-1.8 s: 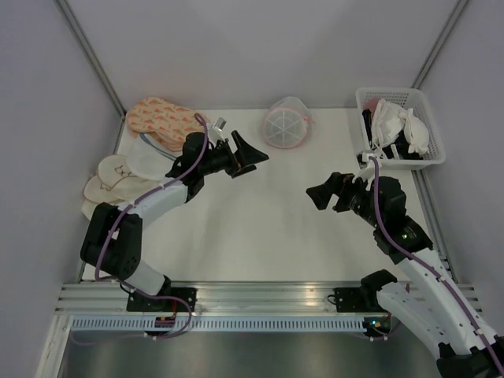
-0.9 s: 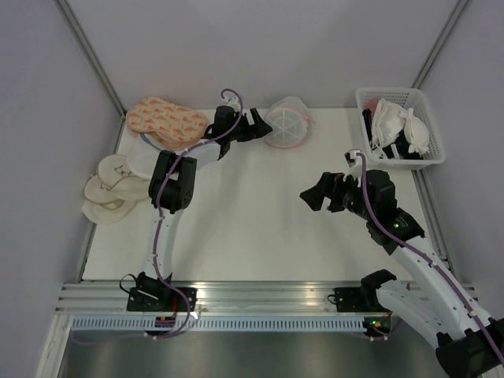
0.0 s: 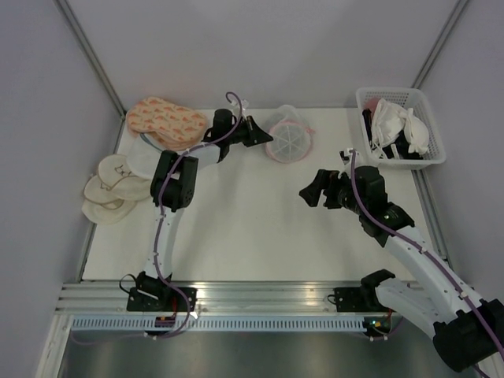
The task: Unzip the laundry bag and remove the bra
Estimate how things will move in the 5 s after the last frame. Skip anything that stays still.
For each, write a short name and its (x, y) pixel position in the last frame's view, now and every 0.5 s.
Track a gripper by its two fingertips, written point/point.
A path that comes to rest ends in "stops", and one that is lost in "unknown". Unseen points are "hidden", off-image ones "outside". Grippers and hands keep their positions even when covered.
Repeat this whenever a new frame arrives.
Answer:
white mesh laundry bag with pink zipper: (288, 135) (276, 170) (271, 201) (265, 206) (259, 209) (269, 205) (274, 196) (274, 191) (264, 193) (256, 201) (253, 203)
robot's left gripper: (273, 139)/(273, 139) (263, 163)/(263, 163) (266, 197)/(266, 197) (267, 198)/(267, 198) (267, 195)/(267, 195) (241, 158)/(255, 160) (239, 202)/(250, 195) (248, 195)/(251, 182) (250, 185)/(250, 185) (251, 194)/(251, 194) (252, 191)/(252, 191)
robot's right gripper: (301, 192)/(323, 192) (305, 184)/(329, 183) (286, 197)/(305, 192) (275, 208)/(285, 203) (272, 216)/(272, 216) (273, 197)/(273, 197) (276, 180)/(276, 180) (278, 179)/(278, 179) (275, 179)/(283, 183) (276, 197)/(294, 198) (263, 216)/(275, 215)

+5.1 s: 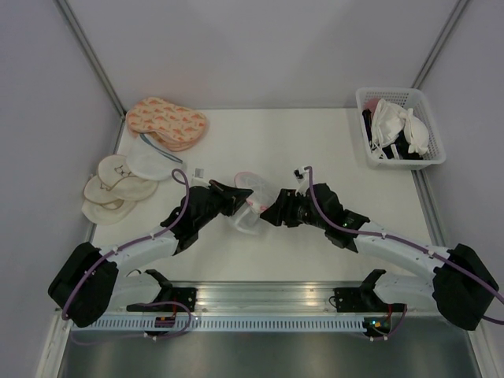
white mesh laundry bag with pink zipper: (253, 203) (253, 204) (251, 206) (245, 206) (252, 200) (257, 195) (260, 194) (261, 193) (265, 196) (268, 204) (268, 210)
robot's left gripper: (251, 191)/(251, 191) (252, 192)/(252, 192) (252, 198)/(252, 198) (244, 195)/(244, 195) (253, 184)/(253, 184) (254, 186)/(254, 186) (256, 188)/(256, 188) (257, 188)/(257, 187) (251, 175)/(260, 162) (254, 209)/(267, 197) (252, 212)/(264, 199)
robot's right gripper: (261, 215)/(273, 214) (261, 212)/(262, 212) (272, 213)/(272, 213) (286, 217)/(286, 217) (302, 221)/(302, 221) (273, 215)/(286, 212) (267, 212)/(278, 209) (276, 207)/(276, 207) (284, 208)/(284, 208) (273, 208)/(273, 208) (267, 217)/(267, 217)

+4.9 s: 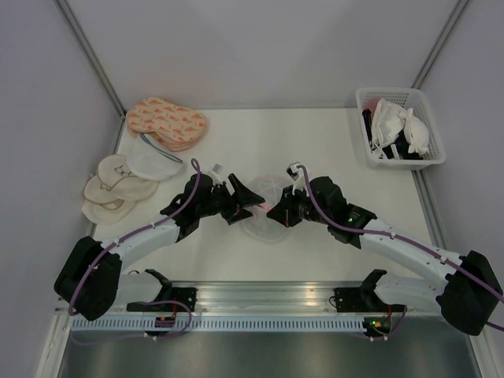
white mesh laundry bag with pink zipper: (268, 209) (269, 215) (269, 217) (275, 207) (279, 190) (281, 192) (282, 195) (280, 195) (278, 193) (282, 183) (283, 191)
robot's left gripper: (252, 213)/(263, 199) (263, 198)/(263, 197) (263, 197)/(263, 197) (266, 188)/(266, 188) (271, 170)/(281, 161) (258, 201)/(271, 188) (268, 197)/(281, 185) (279, 194)/(279, 194) (271, 186)/(271, 186) (279, 175)/(280, 174) (259, 180)/(272, 169)
robot's right gripper: (268, 214)/(268, 214) (269, 223)/(269, 223) (274, 228)/(274, 228) (304, 215)/(304, 215) (301, 207)/(301, 207) (283, 208)/(283, 208) (276, 215)/(276, 215) (276, 216)/(276, 216) (296, 221)/(296, 221) (311, 204)/(311, 204) (293, 202)/(293, 202)

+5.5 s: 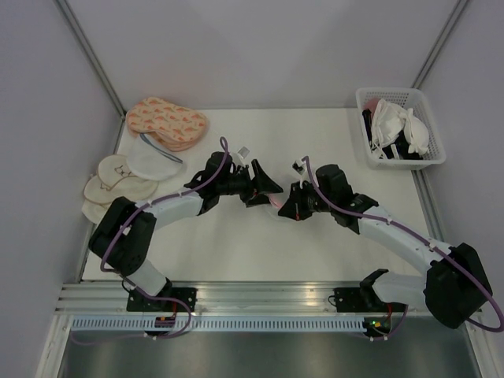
white mesh laundry bag with pink zipper: (283, 199) (284, 198) (284, 192) (285, 185) (286, 185) (287, 189) (287, 189) (287, 189) (291, 186) (302, 189) (312, 194)
black bra: hidden hidden hidden (283, 187) (283, 192) (283, 196) (283, 196) (283, 196) (290, 194) (294, 195) (295, 195)
robot's left gripper: (272, 200)/(282, 190) (281, 196)/(281, 196) (275, 186)/(275, 186) (277, 179)/(278, 179) (258, 187)/(272, 177) (250, 204)/(265, 193) (238, 199)/(252, 190) (230, 208)/(244, 198) (231, 209)/(244, 199) (237, 205)/(250, 195) (269, 178)/(287, 176)
robot's right gripper: (279, 212)/(279, 212) (281, 217)/(281, 217) (304, 215)/(304, 215) (314, 200)/(314, 200) (321, 200)/(321, 200) (313, 199)/(340, 200) (276, 187)/(302, 180) (263, 193)/(284, 184) (281, 186)/(292, 182) (324, 177)/(324, 177) (347, 182)/(376, 192)

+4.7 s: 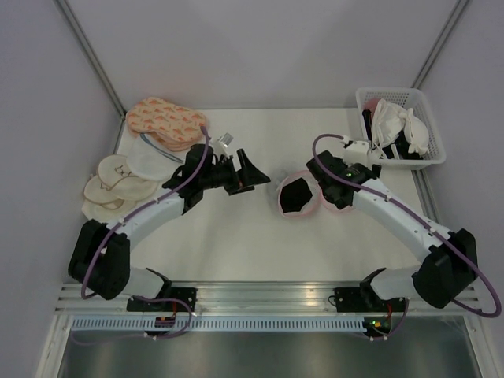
white mesh laundry bag with pink zipper: (309, 192) (313, 195) (313, 195) (309, 196) (312, 202) (315, 206) (315, 205) (318, 210) (323, 219) (317, 225) (323, 227)
black bra: (295, 195) (295, 195) (294, 197) (292, 204) (298, 212) (301, 219) (302, 222) (306, 220) (309, 217) (296, 226) (302, 231)
robot's left gripper: (255, 187)/(269, 180) (270, 182)/(288, 186) (274, 192)/(283, 195) (275, 208)/(277, 209) (285, 220)/(285, 220) (289, 229)/(289, 229) (292, 232)/(292, 232) (292, 232)/(292, 232) (286, 228)/(286, 228) (284, 227)/(284, 227) (280, 228)/(280, 228)
robot's right gripper: (347, 184)/(373, 190) (331, 188)/(361, 195) (309, 199)/(335, 203) (295, 196)/(312, 203) (293, 201)/(307, 210) (300, 216)/(314, 224) (303, 226)/(304, 226) (306, 214)/(306, 214) (326, 190)/(326, 190) (293, 188)/(293, 188) (295, 180)/(307, 180)

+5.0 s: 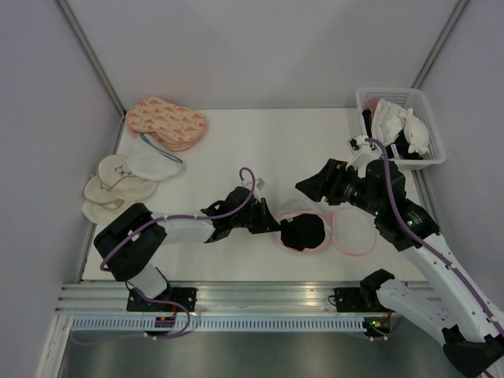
white mesh laundry bag with pink zipper: (324, 227) (324, 226) (323, 226) (321, 221) (316, 211) (314, 212) (306, 210) (300, 206) (305, 209) stops
black bra: (303, 232) (304, 231) (306, 231) (307, 228) (308, 226) (311, 223) (306, 215) (294, 219) (289, 224) (304, 147) (363, 131)
robot's left gripper: (281, 228)/(281, 228) (284, 226)/(284, 226) (289, 229)/(289, 229) (294, 234)/(294, 234) (299, 239)/(299, 239) (300, 241)/(300, 241) (299, 235)/(299, 235) (295, 231)/(295, 231) (293, 232)/(293, 232) (287, 236)/(287, 236) (282, 238)/(282, 238)
robot's right gripper: (297, 184)/(311, 185) (306, 226)/(321, 232) (308, 236)/(322, 246) (308, 231)/(317, 239) (300, 223)/(312, 235) (308, 231)/(308, 231) (298, 210)/(298, 210) (289, 213)/(289, 213) (292, 215)/(292, 215) (307, 125)/(307, 125) (382, 84)/(382, 84)

